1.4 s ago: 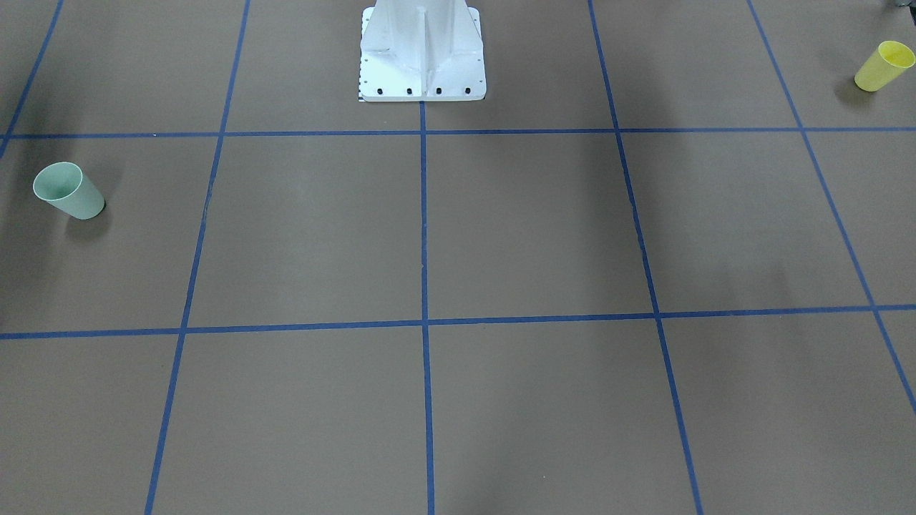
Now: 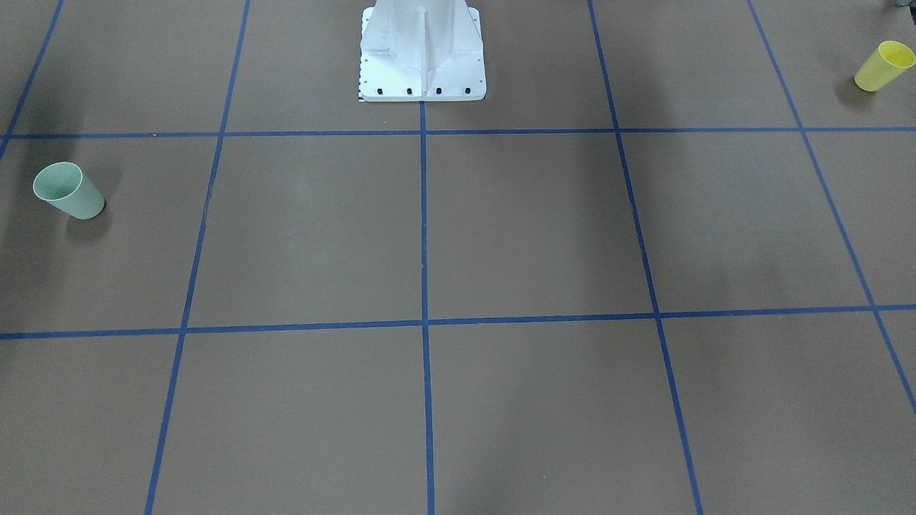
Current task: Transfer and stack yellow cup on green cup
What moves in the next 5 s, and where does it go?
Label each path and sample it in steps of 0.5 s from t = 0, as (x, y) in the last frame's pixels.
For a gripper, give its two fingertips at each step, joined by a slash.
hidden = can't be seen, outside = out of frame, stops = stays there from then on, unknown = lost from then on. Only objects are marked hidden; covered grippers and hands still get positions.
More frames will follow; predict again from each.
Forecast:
robot's left gripper: outside outside outside outside/(900, 109) outside/(888, 111) (915, 99)/(890, 126) outside/(902, 140) (892, 101)/(889, 142) (851, 65)/(864, 102) (852, 58)/(871, 90) (863, 65)/(883, 94)

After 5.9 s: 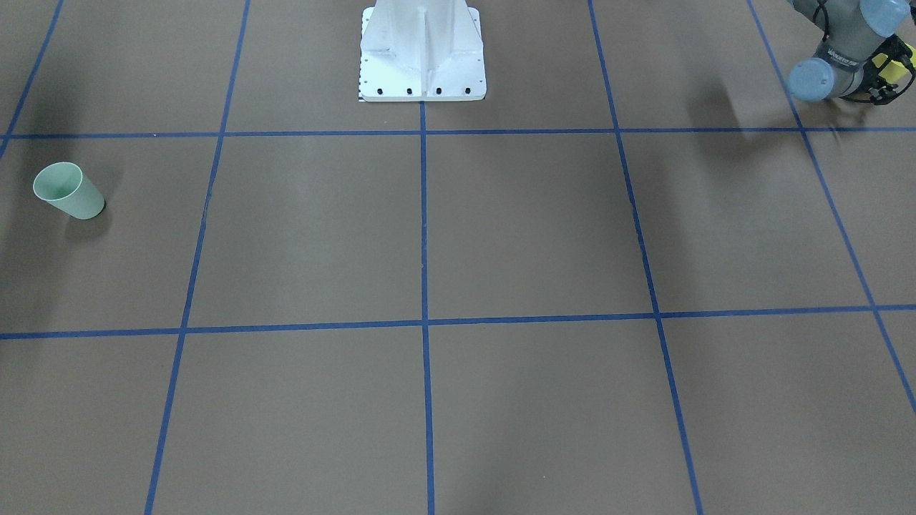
yellow cup: (884, 66) (884, 66) (884, 66) (884, 66) hidden hidden hidden hidden hidden (631, 272) (557, 251)
robot's left gripper: (868, 60)/(892, 87) (876, 53)/(901, 80) (876, 56)/(899, 82) (880, 59)/(898, 81) outside outside outside outside (897, 241)/(872, 260) (736, 298)/(701, 302) (554, 282)/(514, 268)
robot's right gripper: outside outside outside outside outside outside outside outside outside outside (34, 254)/outside

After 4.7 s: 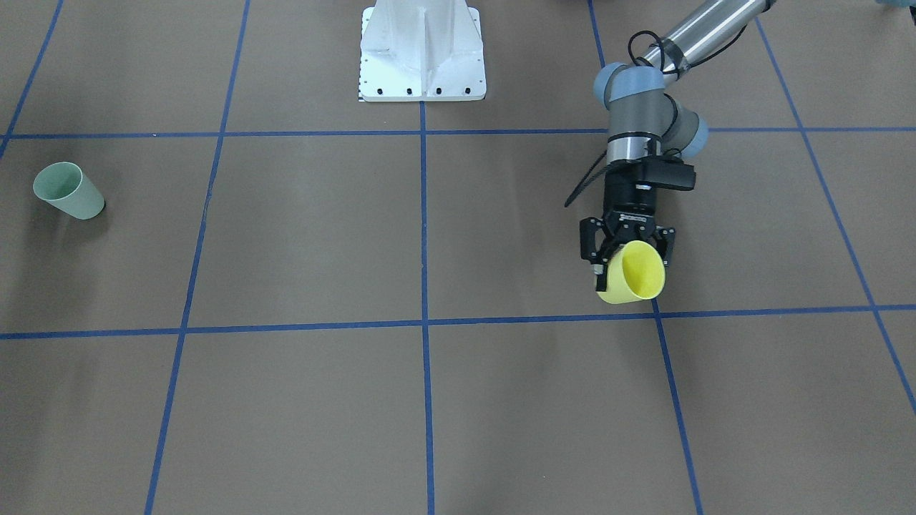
yellow cup: (631, 272) (501, 235) (438, 197) (420, 176) (415, 162) (414, 161) (412, 160) (410, 158) (406, 155) (401, 151) (369, 153)
robot's left gripper: (650, 298)/(611, 295) (504, 267)/(467, 246) (443, 237)/(416, 210) (419, 197)/(400, 165) (418, 195)/(400, 163) (418, 197)/(401, 165) (417, 195)/(400, 163) (414, 192)/(396, 160) (406, 188)/(389, 156) (398, 184)/(382, 151) (398, 181)/(379, 146)
robot's right gripper: outside (86, 255)/(32, 276) (197, 239)/(145, 268) (297, 194)/(248, 228) (368, 159)/(322, 193) (396, 146)/(351, 178) (398, 150)/(355, 179) (400, 155)/(359, 182) (396, 162)/(372, 178) (396, 161)/(378, 173) (385, 166)/(379, 170)

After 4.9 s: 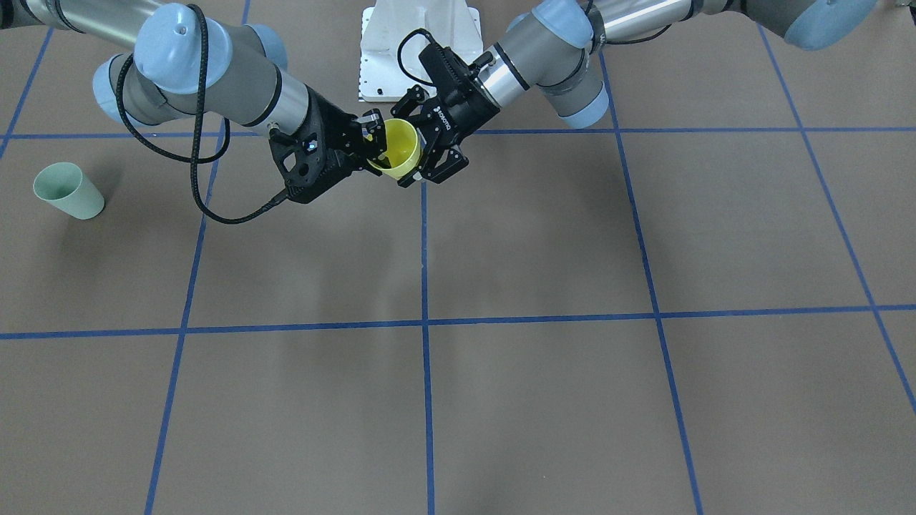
yellow cup: (398, 149) (297, 163) (197, 177) (103, 187) (54, 173) (29, 165) (35, 167) (45, 173) (57, 182) stops
robot's left gripper: (397, 183)/(380, 150) (404, 181)/(379, 135) (412, 185)/(385, 139) (441, 205)/(409, 164) (450, 216)/(416, 176) (453, 218)/(418, 179) (453, 219)/(418, 180) (453, 219)/(418, 180) (450, 217)/(415, 178) (477, 234)/(440, 197) (637, 335)/(589, 310)
robot's right gripper: (388, 165)/(381, 169) (364, 170)/(361, 171) (250, 186)/(248, 187) (69, 185)/(67, 185) outside (2, 163)/outside (8, 164)/(6, 163) (11, 161)/(9, 161) (12, 164)/(7, 162) (24, 168)/outside (15, 188)/outside

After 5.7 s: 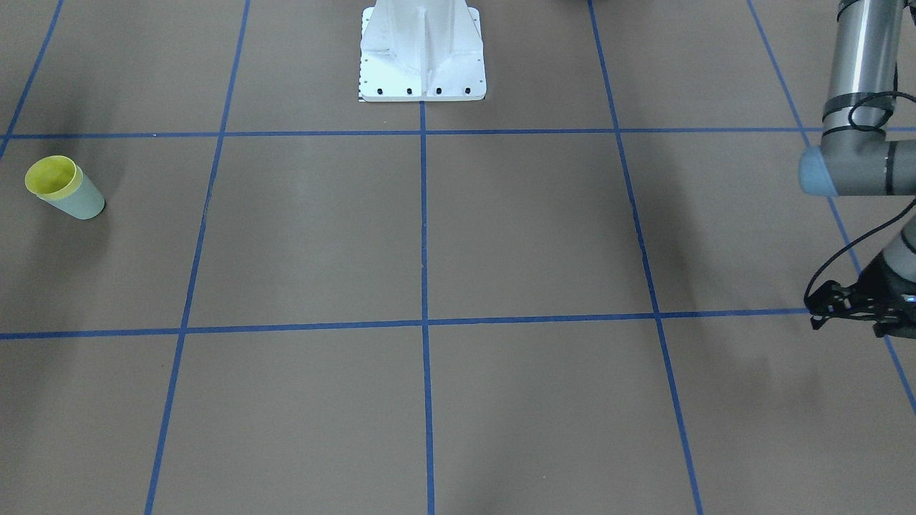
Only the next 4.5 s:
robot's left gripper: (870, 334)/(813, 326) outside/(913, 256) outside outside outside outside outside outside outside outside

